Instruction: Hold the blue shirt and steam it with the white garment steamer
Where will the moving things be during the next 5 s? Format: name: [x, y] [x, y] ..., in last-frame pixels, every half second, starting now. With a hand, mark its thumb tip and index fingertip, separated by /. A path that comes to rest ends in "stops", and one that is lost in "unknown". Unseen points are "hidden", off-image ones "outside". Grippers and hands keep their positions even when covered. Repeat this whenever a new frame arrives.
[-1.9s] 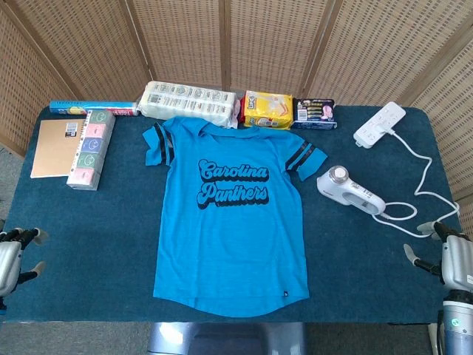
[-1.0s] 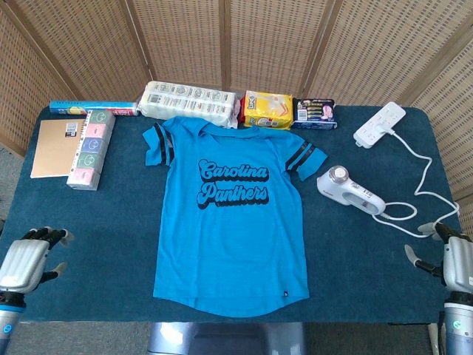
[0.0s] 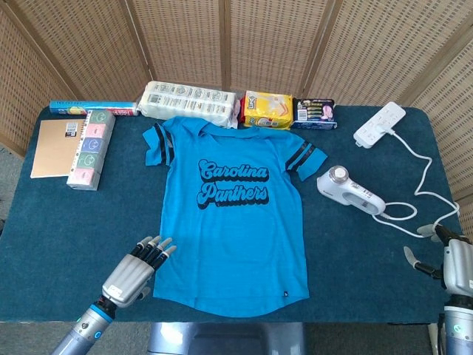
left robot hand: [149, 288]/[176, 247] [156, 298]/[185, 258] [164, 300]/[193, 262] [169, 294]/[197, 258] [175, 286]/[200, 254] [182, 277]/[194, 265] [185, 274]/[189, 269] [175, 270]/[184, 257] [166, 272]/[183, 245] [170, 270]/[191, 238] [181, 275]/[206, 239]
right robot hand: [405, 247]/[418, 230] [407, 248]/[419, 231] [413, 250]/[425, 233] [418, 252]/[430, 235] [420, 252]/[433, 236] [422, 252]/[435, 236] [423, 251]/[436, 236] [421, 251]/[435, 235] stops

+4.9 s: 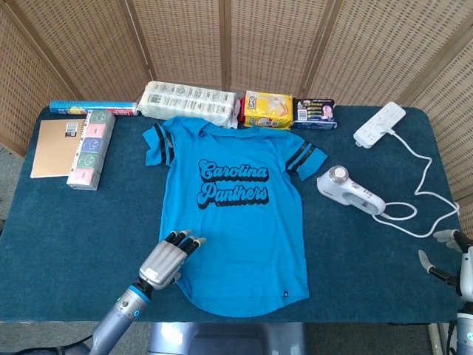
left robot hand: [180, 275]/[205, 240] [186, 276]/[209, 237] [172, 282]/[198, 245] [164, 284]/[188, 255] [176, 270]/[178, 266] [178, 271]/[178, 267] [179, 269]/[179, 265] [179, 266]/[179, 263] [180, 266]/[180, 262] stops
right robot hand: [420, 250]/[433, 234] [418, 250]/[432, 234] [419, 250]/[432, 235] [419, 251]/[433, 235] [422, 251]/[435, 235] [422, 250]/[435, 235] [412, 245]/[425, 228] [384, 226]/[395, 203] [358, 209]/[369, 175] [351, 206]/[364, 170] [348, 204]/[359, 169]

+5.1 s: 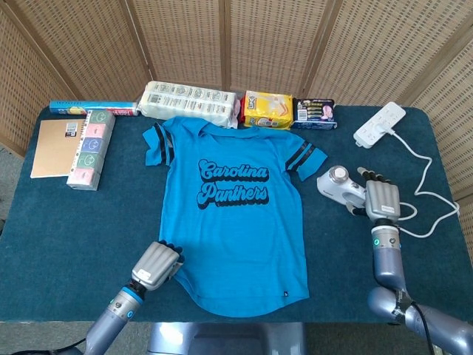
white garment steamer: [349, 192] [349, 192] [349, 192] [351, 189] [352, 189] [349, 184] [349, 181] [318, 194] [298, 206] [282, 217] [268, 223]
right robot hand: [347, 203]/[358, 169] [349, 203]/[358, 167] [352, 202]/[359, 167] [359, 199]/[363, 167] [358, 198]/[360, 175] [354, 193]/[356, 171] [355, 191]/[357, 167] [328, 201]/[324, 177] [306, 212]/[300, 190] [288, 222]/[280, 201] [273, 228]/[264, 208]

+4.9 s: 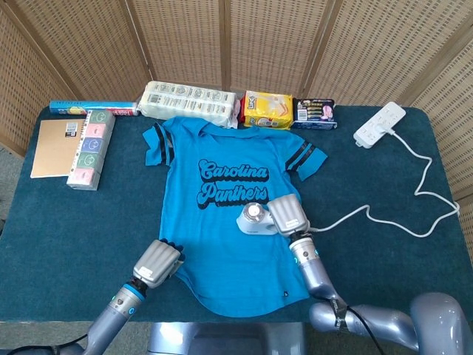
white garment steamer: [270, 223] [256, 229] [258, 230] [270, 224] [260, 227] [264, 225] [277, 216] [287, 205] [282, 207] [272, 224] [268, 241]
right robot hand: [275, 227]/[266, 207] [262, 233]/[253, 213] [262, 234]/[254, 214] [274, 230]/[266, 209] [264, 232]/[255, 212] [267, 230]/[259, 210] [280, 221]/[272, 201] [288, 210]/[281, 190] [284, 213]/[276, 194] [275, 229]/[266, 210] [272, 246]/[264, 226]

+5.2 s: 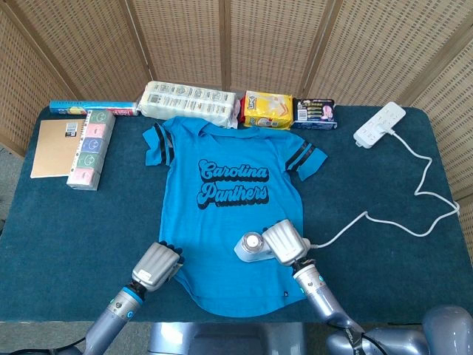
white garment steamer: [269, 247] [271, 239] [280, 221] [286, 211] [271, 224] [270, 231] [311, 207] [342, 192] [353, 187] [350, 186] [347, 187]
right robot hand: [273, 251]/[264, 231] [274, 243]/[265, 223] [283, 226]/[276, 205] [288, 216]/[281, 196] [274, 229]/[265, 209] [274, 236]/[265, 215] [314, 213]/[307, 191] [344, 199]/[341, 178] [354, 195]/[354, 173] [351, 194]/[352, 172] [349, 195]/[351, 170]

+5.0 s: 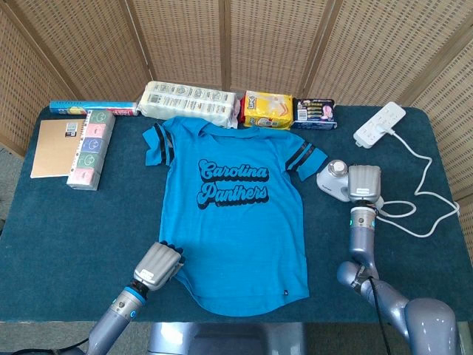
white garment steamer: [347, 187] [348, 188] [348, 190] [348, 192] [348, 193] [349, 194] [351, 197] [347, 193] stops
left robot hand: [183, 264]/[184, 260] [184, 265]/[185, 261] [185, 265]/[186, 261] [185, 265]/[186, 262] [185, 265]/[186, 261] [185, 265]/[186, 261] [186, 266]/[186, 262] [186, 266]/[186, 262] [186, 266]/[186, 262] [185, 268]/[186, 264] [173, 277]/[171, 271]
right robot hand: [349, 195]/[351, 170] [350, 196]/[354, 160] [350, 197]/[355, 157] [350, 199]/[355, 156] [351, 200]/[356, 156] [352, 202]/[356, 158] [353, 205]/[358, 161] [350, 201]/[355, 157] [353, 205]/[359, 162] [350, 208]/[353, 163] [360, 200]/[364, 155]

